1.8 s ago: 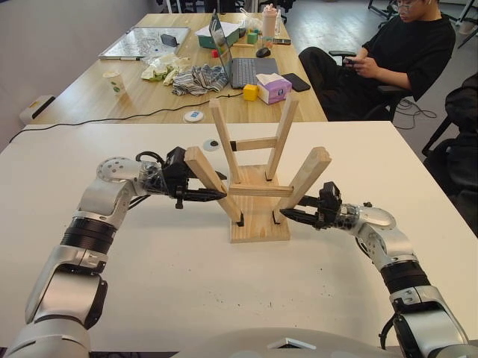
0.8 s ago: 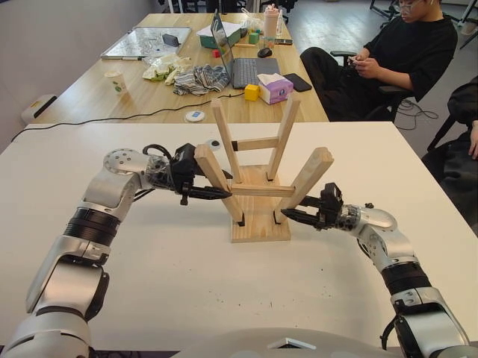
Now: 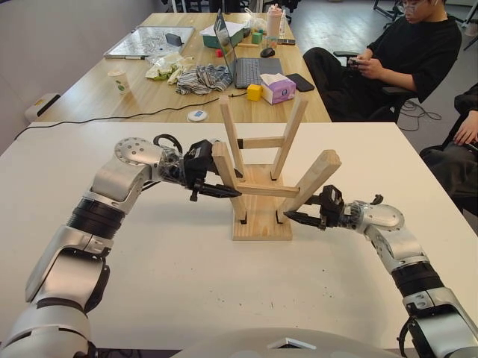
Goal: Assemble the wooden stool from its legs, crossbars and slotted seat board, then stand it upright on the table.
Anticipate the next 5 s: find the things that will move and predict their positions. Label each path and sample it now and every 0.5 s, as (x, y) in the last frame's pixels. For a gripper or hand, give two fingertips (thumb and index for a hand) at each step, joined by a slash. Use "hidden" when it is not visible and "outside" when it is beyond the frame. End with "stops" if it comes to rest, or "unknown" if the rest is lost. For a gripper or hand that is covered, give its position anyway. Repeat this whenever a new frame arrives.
wooden stool: (266, 180) (261, 180) (263, 182) (275, 175) (285, 162) (292, 166) (295, 169) (295, 169) (295, 169) (294, 170) (291, 171)
left gripper: (243, 176)/(242, 194) (238, 178)/(238, 196) (236, 183)/(236, 202) (249, 177)/(250, 196) (261, 165)/(263, 182) (270, 168)/(270, 187) (273, 171)/(273, 190) stops
right gripper: (297, 199)/(284, 213) (291, 198)/(279, 213) (291, 202)/(280, 216) (317, 181)/(306, 200) (343, 143)/(333, 170) (362, 88)/(355, 122) (312, 91)/(315, 132) (283, 169)/(293, 202) (290, 178)/(296, 200) (289, 178)/(294, 195) (282, 180)/(285, 196)
hand of person in black T-shirt on the left: (356, 59)/(351, 60) (349, 58)/(344, 60) (351, 58)/(346, 60) (363, 58)/(358, 59) (372, 53)/(367, 53) (369, 48)/(364, 49) outside (370, 48)/(365, 48) (369, 49)/(364, 49) (366, 51)/(361, 51) (358, 56)/(353, 57)
hand of person in black T-shirt on the right: (358, 61)/(356, 65) (352, 60)/(350, 64) (354, 60)/(351, 64) (365, 61)/(362, 65) (374, 56)/(372, 59) (371, 51)/(369, 54) outside (372, 51)/(370, 54) (372, 51)/(369, 55) (368, 53)/(366, 57) (360, 59)/(358, 62)
second person's hand: (454, 139)/(456, 144) (447, 136)/(450, 142) (449, 137)/(452, 142) outside outside (468, 136)/(471, 141) (468, 136)/(471, 141) outside outside outside outside

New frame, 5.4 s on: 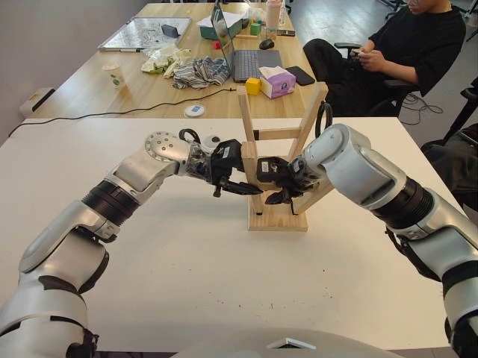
wooden stool: (285, 171) (284, 172) (283, 173) (282, 173) (285, 171) (272, 180) (241, 214) (229, 223) (232, 222) (231, 211) (229, 199)
left gripper: (261, 175)/(263, 192) (213, 218)/(217, 242) (185, 170)/(197, 183) (157, 122)/(178, 124) (152, 108)/(171, 106) (152, 165)/(170, 168) (163, 191)/(176, 207) (147, 234)/(160, 254) (193, 251)/(204, 302) (193, 239)/(201, 275) (193, 227)/(199, 247)
right gripper: (263, 186)/(265, 203) (347, 37)/(356, 42) (309, 110)/(306, 120) (271, 184)/(255, 198) (264, 195)/(248, 208) (285, 212)/(268, 227) (289, 225)/(280, 239) (288, 229)/(282, 244) (300, 207)/(288, 235) (289, 206)/(280, 228) (278, 205)/(272, 222)
hand of person in black T-shirt on the left: (357, 51)/(352, 51) (357, 51)/(352, 51) (354, 51)/(349, 52) (352, 52)/(347, 53) (277, 45)/(271, 43) (262, 46)/(256, 43) (268, 45)/(261, 39) (340, 41)/(334, 46) (353, 56)/(347, 57) stops
hand of person in black T-shirt on the right: (360, 54)/(358, 57) (358, 54)/(356, 57) (357, 56)/(355, 59) (355, 57)/(353, 61) (348, 64)/(346, 67) (342, 66)/(339, 69) (344, 64)/(341, 68) (347, 60)/(344, 64) (363, 58)/(358, 61) (361, 57)/(356, 61) (358, 56)/(355, 60)

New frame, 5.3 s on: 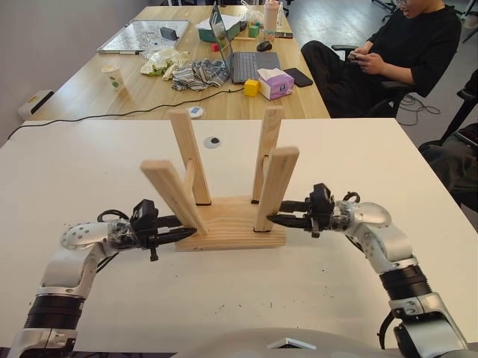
wooden stool: (228, 192) (243, 181) (245, 180) (245, 182) (245, 181) (245, 181) (250, 138) (255, 95) (252, 104) stops
left gripper: (193, 219)/(197, 230) (208, 174)/(211, 176) (161, 168)/(164, 168) (179, 218)/(189, 243) (191, 195)/(203, 219) (194, 198)/(202, 216) (197, 139)/(203, 142) (200, 79)/(203, 69) (192, 81)/(197, 66) (91, 105)/(109, 98) (88, 156)/(126, 146)
right gripper: (272, 205)/(267, 218) (277, 169)/(274, 166) (333, 165)/(330, 163) (308, 210)/(307, 242) (297, 195)/(294, 226) (293, 196)/(280, 218) (298, 135)/(290, 141) (303, 75)/(300, 63) (323, 74)/(329, 54) (350, 93)/(338, 81) (342, 142)/(317, 133)
hand of person in black T-shirt on the left: (355, 54)/(350, 56) (356, 51)/(351, 52) (356, 51)/(350, 51) (353, 57)/(347, 59) (353, 52)/(347, 54) (354, 52)/(348, 54) (355, 48)/(349, 50) (356, 45)/(350, 46) (355, 46)/(349, 47) (355, 48)/(350, 49) (354, 51)/(348, 53)

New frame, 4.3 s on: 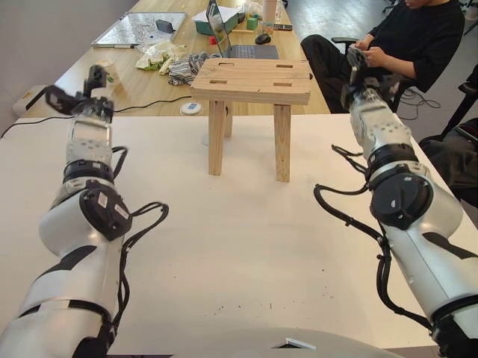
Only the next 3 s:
left gripper: (96, 72)/(100, 66) (84, 156)/(122, 146) (94, 155)/(131, 146) (97, 156)/(134, 147) (101, 157)/(137, 148) (104, 155)/(139, 145) (107, 152)/(141, 142)
right gripper: (354, 62)/(351, 48) (344, 140)/(319, 131) (340, 145)/(314, 136) stops
hand of person in black T-shirt on the left: (356, 46)/(350, 47) (355, 51)/(349, 53) (354, 51)/(348, 53) (354, 51)/(348, 53) (283, 45)/(275, 41) (266, 44)/(258, 39) (266, 46)/(259, 41)
hand of person in black T-shirt on the right: (362, 51)/(358, 54) (359, 53)/(357, 57) (358, 54)/(355, 57) (358, 54)/(354, 57) (356, 65)/(351, 68) (350, 68)/(345, 71) (343, 69)/(338, 72)

